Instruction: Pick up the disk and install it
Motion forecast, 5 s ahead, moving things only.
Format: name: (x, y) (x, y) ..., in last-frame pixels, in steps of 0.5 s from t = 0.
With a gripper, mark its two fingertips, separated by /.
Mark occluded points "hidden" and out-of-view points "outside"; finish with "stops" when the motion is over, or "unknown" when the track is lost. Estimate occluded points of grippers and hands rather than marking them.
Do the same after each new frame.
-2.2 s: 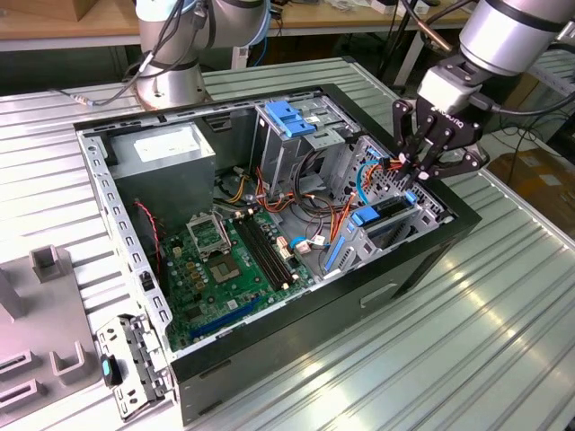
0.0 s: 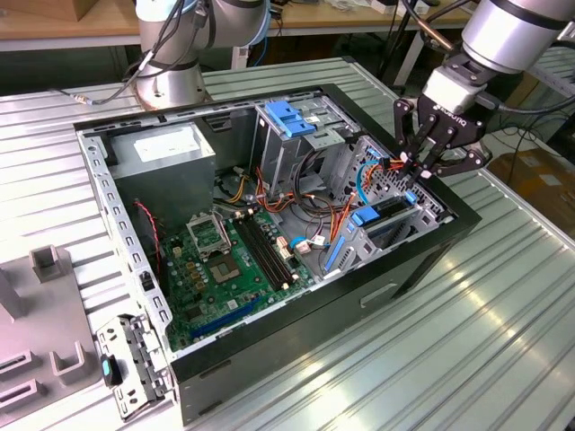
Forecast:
gripper: (405, 174)/(413, 181) (406, 173)/(414, 179) (409, 166)/(418, 172) (412, 161)/(420, 167) (412, 160)/(421, 166) (412, 160)/(421, 166) (413, 160)/(423, 165) (415, 159)/(424, 164) (415, 157)/(425, 162) (416, 156)/(426, 160) (418, 153)/(428, 157)

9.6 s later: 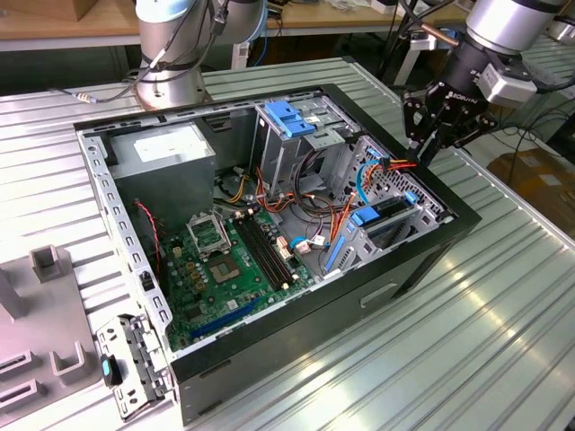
black SATA power connector: (419, 164) (417, 163) (418, 161) (419, 159) (415, 161) (411, 163) (408, 164) (404, 166) stops
gripper: (410, 157)/(424, 159) (412, 158)/(421, 160) (418, 153)/(422, 154) (418, 154)/(422, 155) (414, 155)/(419, 156) (409, 157)/(414, 158) (406, 158)/(411, 159) (403, 159)/(408, 161) stops

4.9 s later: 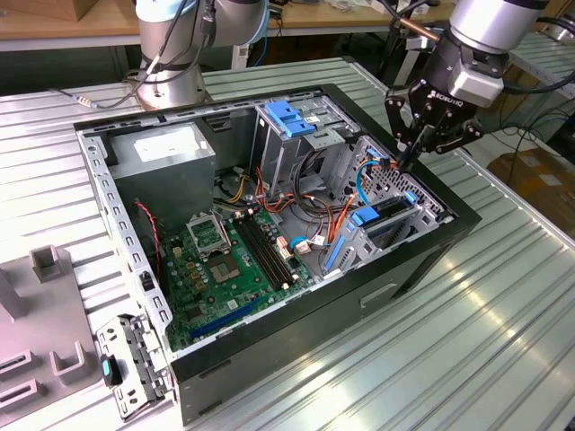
black SATA power connector: (402, 168) (402, 169) (401, 169) (401, 170) (399, 171) (398, 172) (397, 173) (395, 174) (394, 174) (392, 176) (391, 178)
gripper: (402, 162)/(407, 164) (402, 163)/(407, 165) (401, 164)/(406, 166) (401, 164)/(406, 167) (399, 165)/(404, 168) (399, 166)/(403, 168) (398, 167)/(403, 169) (398, 168)/(402, 171) stops

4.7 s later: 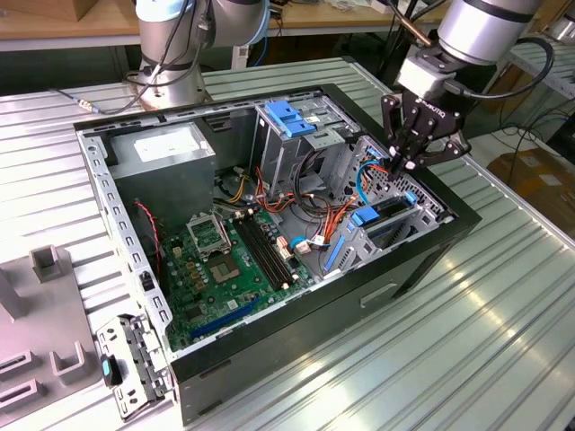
black SATA power connector: (392, 176) (390, 179) (388, 181) (387, 184) (393, 189) (394, 192) stops
gripper: (395, 170)/(399, 173) (394, 170)/(398, 174) (390, 172)/(394, 176) (391, 176)/(394, 179) (397, 182)/(400, 185) (398, 186)/(402, 189) (400, 190)/(404, 193) stops

